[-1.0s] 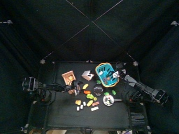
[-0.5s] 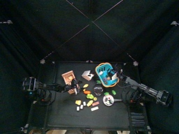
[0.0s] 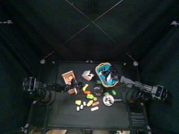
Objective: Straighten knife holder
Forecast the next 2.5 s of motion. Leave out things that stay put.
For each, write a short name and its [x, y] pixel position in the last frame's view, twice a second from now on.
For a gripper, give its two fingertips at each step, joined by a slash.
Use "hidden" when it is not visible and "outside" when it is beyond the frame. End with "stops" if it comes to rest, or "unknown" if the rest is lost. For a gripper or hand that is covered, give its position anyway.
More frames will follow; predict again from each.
robot's right gripper: [102, 73]/[103, 72] [96, 72]/[97, 72] [95, 73]/[95, 73] [94, 74]/[95, 74] [93, 75]/[93, 74] [91, 77]/[91, 76]

